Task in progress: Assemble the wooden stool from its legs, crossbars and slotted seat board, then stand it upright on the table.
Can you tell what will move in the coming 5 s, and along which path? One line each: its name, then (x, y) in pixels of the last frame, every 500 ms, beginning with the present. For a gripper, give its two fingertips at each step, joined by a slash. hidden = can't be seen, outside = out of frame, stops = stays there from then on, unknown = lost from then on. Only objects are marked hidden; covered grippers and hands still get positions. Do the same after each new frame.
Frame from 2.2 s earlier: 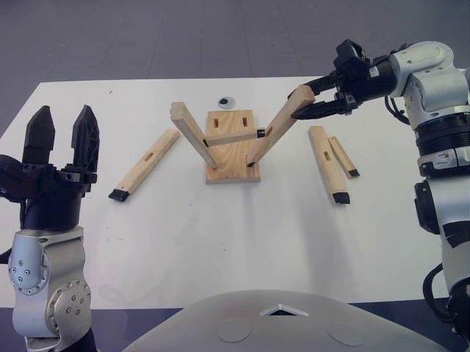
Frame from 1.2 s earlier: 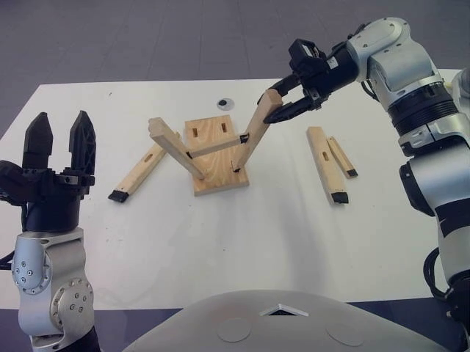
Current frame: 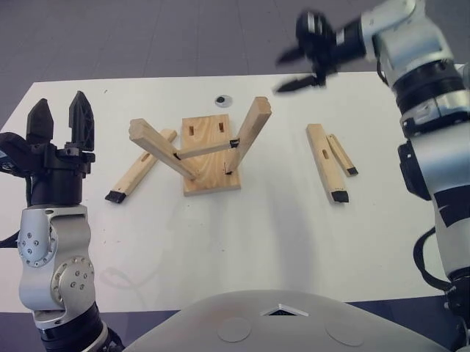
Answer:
partly assembled wooden stool: (206, 150) (208, 150) (224, 144) (224, 143) (222, 140) (222, 140) (216, 147) (213, 152) (225, 150) (224, 152) (222, 153)
slotted wooden leg: (142, 165) (145, 164) (145, 165) (152, 164) stops
left gripper: (43, 99)/(79, 91) (62, 104)/(98, 96) (70, 109)/(106, 100) (78, 105)/(112, 98) (84, 105)/(117, 96) (95, 116)/(130, 100) (75, 157)/(110, 138) (74, 183)/(107, 165) (149, 154)/(175, 149) (167, 122)/(195, 116) (185, 89)/(215, 84)
right gripper: (275, 91)/(277, 62) (211, 110)/(220, 60) (255, 97)/(262, 57) (214, 83)/(226, 36) (210, 80)/(224, 39) (318, 63)/(345, 45) (315, 84)/(342, 69) (304, 103)/(331, 88) (266, 115)/(285, 90) (246, 92)/(268, 75) (227, 69)/(251, 59)

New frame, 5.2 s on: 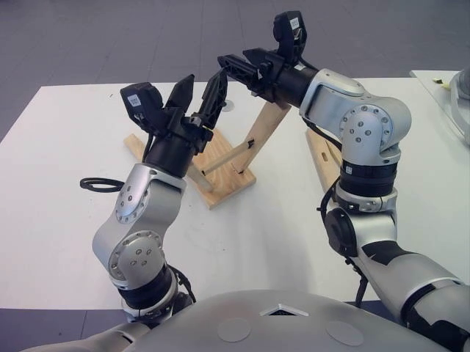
partly assembled wooden stool: (222, 154) (226, 147) (238, 139) (250, 131) stops
left gripper: (193, 74)/(224, 69) (149, 55)/(177, 44) (86, 42)/(112, 23) (23, 29)/(46, 3) (37, 56)/(57, 30) (40, 93)/(58, 68) (40, 130)/(57, 106) (34, 134)/(52, 111) (35, 130)/(53, 107) (79, 173)/(92, 153) (24, 58)/(37, 47)
right gripper: (218, 59)/(243, 52) (230, 47)/(254, 43) (260, 25)/(281, 23) (290, 3)/(308, 3) (233, 0)/(252, 0) (272, 48)/(285, 47) (328, 104)/(334, 102) (336, 145)/(341, 143) (338, 162)/(345, 157) (341, 158)/(350, 151) outside

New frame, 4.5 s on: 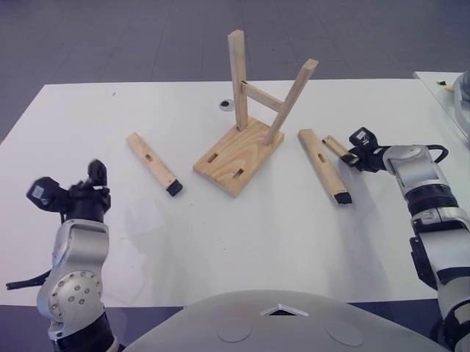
slotted wooden leg: (154, 164) (156, 161) (151, 163) (151, 163) (151, 163) (151, 163) (151, 163) (151, 163) (151, 163) (152, 167) (147, 174)
short wooden crossbar: (340, 150) hidden hidden (187, 21) (171, 43) (143, 80) (116, 118) (110, 136) (118, 142) (126, 145) (127, 150)
left gripper: (83, 181)/(96, 160) (16, 62)/(29, 50) (128, 0)/(160, 0) (146, 0)/(168, 0) (138, 23)/(154, 22) (113, 61)/(125, 58) (88, 99)/(96, 95) (84, 119)/(89, 114) (92, 125)/(98, 122) (110, 127)/(116, 123) (118, 132)/(124, 128)
right gripper: (341, 158)/(350, 151) outside (214, 0)/(231, 0) (198, 31)/(210, 16) (195, 60)/(206, 40) (202, 89)/(213, 69) (209, 118)/(220, 98) (214, 126)/(224, 107) (216, 122)/(227, 103) stops

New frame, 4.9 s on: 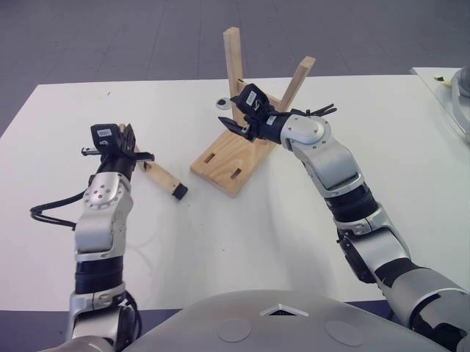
slotted wooden leg: (153, 170) (125, 188) (113, 195) (106, 200) (104, 201) (101, 202) (100, 206) stops
short wooden crossbar: (133, 147) (104, 166) (68, 189) (39, 206) (42, 197) (45, 187) (57, 191) (52, 170) (66, 171) (81, 179) (83, 179)
left gripper: (124, 128)/(130, 124) (92, 147)/(98, 143) (48, 172)/(54, 167) (13, 190)/(18, 185) (23, 179)/(29, 174) (33, 167)/(40, 163) (47, 171)/(54, 166) (33, 148)/(41, 144) (49, 148)/(57, 147) (70, 156)/(78, 157) (75, 155)/(82, 157)
right gripper: (218, 117)/(230, 98) (213, 137)/(221, 117) (213, 140)/(221, 120) (214, 138)/(223, 118) (214, 135)/(224, 116) (215, 133)/(225, 113) stops

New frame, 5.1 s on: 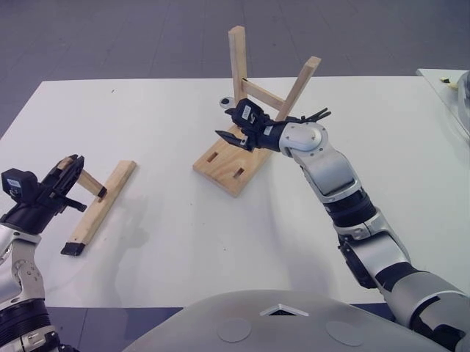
slotted wooden leg: (100, 207) (100, 207) (97, 209) (95, 208) (95, 207) (95, 207) (107, 213) (105, 216) (120, 216) (166, 132) (202, 67)
short wooden crossbar: (84, 178) (84, 180) (83, 185) (77, 186) (77, 185) (78, 183) (83, 189) (87, 194) (96, 192) (108, 93) (120, 17)
left gripper: (76, 155)/(83, 156) (77, 157)/(85, 158) (76, 163)/(84, 164) (66, 165)/(73, 166) (67, 163)/(75, 163) (68, 161)/(76, 161) (91, 199)/(115, 197) (97, 206)/(123, 208) (112, 207)/(134, 208) (163, 119)/(183, 119) (202, 55)/(220, 55)
right gripper: (215, 131)/(225, 111) (215, 130)/(225, 110) (217, 129)/(227, 110) (216, 128)/(225, 108) (216, 125)/(226, 105) (215, 122)/(227, 103) (217, 117)/(228, 98) (215, 115)/(228, 97) (214, 111)/(228, 95) (226, 49)/(228, 59) (233, 0)/(228, 29)

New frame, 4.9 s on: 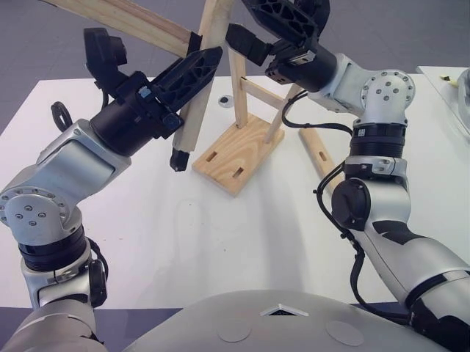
partly assembled wooden stool: (250, 133) (250, 133) (250, 133) (250, 133) (250, 133) (250, 133) (250, 133) (250, 133) (251, 132) (248, 130) (241, 128)
slotted wooden leg: (202, 66) (203, 71) (204, 77) (222, 81) (249, 109) (254, 120) (252, 124) (249, 128) (251, 134) (253, 139) (252, 141)
short wooden crossbar: (117, 13) (130, 31) (142, 48) (175, 76) (214, 101) (221, 110) (219, 114) (217, 117) (219, 124) (220, 129) (217, 132)
left gripper: (203, 48)/(222, 48) (197, 80)/(213, 80) (191, 112)/(205, 112) (171, 163)/(182, 162) (157, 175)/(167, 174) (157, 170)/(168, 170) (160, 168)/(171, 167) (163, 166)/(174, 165) (163, 165)/(175, 163) (166, 165)/(178, 163) (171, 165)/(182, 163)
right gripper: (235, 0)/(228, 31) (223, 1)/(224, 21) (212, 2)/(220, 11) (214, 36)/(232, 30) (239, 83)/(261, 74) (246, 98)/(268, 90) (244, 102)/(265, 95) (241, 106)/(261, 99) (243, 120)/(263, 110) (246, 130)/(262, 117) (246, 135)/(257, 119)

